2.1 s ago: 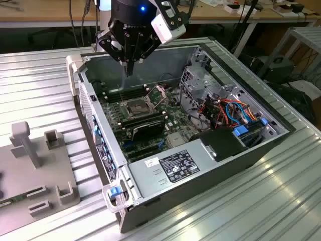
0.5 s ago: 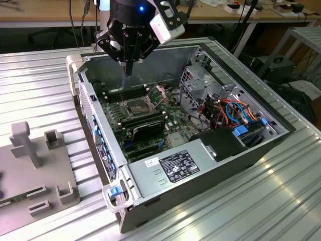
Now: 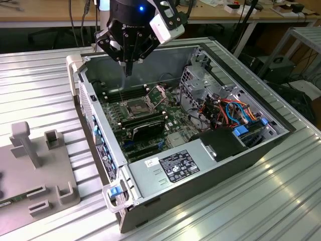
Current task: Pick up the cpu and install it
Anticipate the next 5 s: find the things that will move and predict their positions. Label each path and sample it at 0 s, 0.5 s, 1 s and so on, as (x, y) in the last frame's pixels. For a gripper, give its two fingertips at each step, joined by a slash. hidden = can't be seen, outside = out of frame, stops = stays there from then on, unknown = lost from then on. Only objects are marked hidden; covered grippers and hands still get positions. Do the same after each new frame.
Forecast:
gripper: (127, 73)/(127, 73) (126, 73)/(126, 73) (124, 74)/(124, 74) (124, 74)/(124, 74) (123, 74)/(123, 74) (122, 74)/(122, 74) (121, 74)/(121, 74) (120, 74)/(119, 74) (118, 75)/(118, 75) (117, 75)/(117, 75) (115, 75)/(115, 75)

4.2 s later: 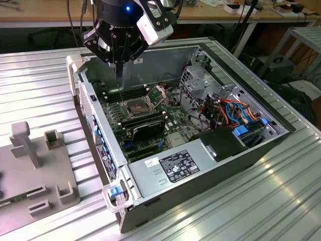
gripper: (118, 75)/(117, 75) (116, 75)/(116, 75) (115, 75)/(114, 75) (113, 76)/(112, 76) (109, 76)/(109, 76) (107, 76)/(107, 77) (105, 77)/(104, 77) (103, 77)/(103, 77) (100, 78)/(100, 78) (95, 78)/(94, 78) (91, 79)/(90, 79)

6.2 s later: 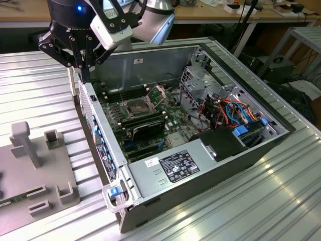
gripper: (86, 80)/(86, 80) (85, 80)/(85, 80) (84, 80)/(84, 80) (83, 80)/(83, 80) (82, 81)/(82, 81) (81, 81)/(80, 81) (79, 81)/(79, 81) (78, 81)/(77, 81) (76, 82)/(75, 82) (74, 82)/(74, 82) (72, 82)/(72, 82)

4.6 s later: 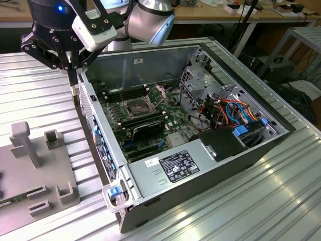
gripper: (74, 82)/(73, 82) (72, 82)/(72, 82) (71, 82)/(70, 82) (68, 83)/(68, 83) (65, 83)/(65, 83) (63, 84)/(63, 84) (61, 84)/(61, 84) (58, 84)/(58, 84) (56, 85)/(55, 85) (52, 85)/(52, 85) (50, 86)/(49, 86)

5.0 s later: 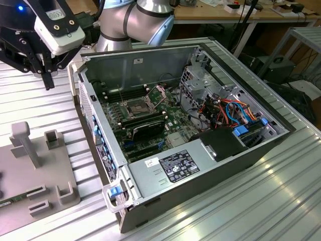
gripper: (50, 86)/(49, 86) (48, 86)/(47, 86) (45, 87)/(44, 87) (43, 87)/(42, 87) (39, 88)/(39, 88) (36, 88)/(35, 88) (32, 89)/(31, 89) (28, 89)/(28, 89) (25, 90)/(25, 90) (22, 90)/(22, 90) (19, 91)/(19, 91)

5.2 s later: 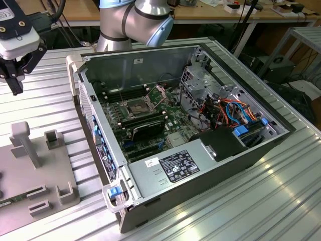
gripper: (18, 91)/(18, 91) (15, 92)/(14, 92) (10, 92)/(9, 92) (5, 93)/(5, 93) (1, 94)/(1, 94) outside outside outside outside outside outside

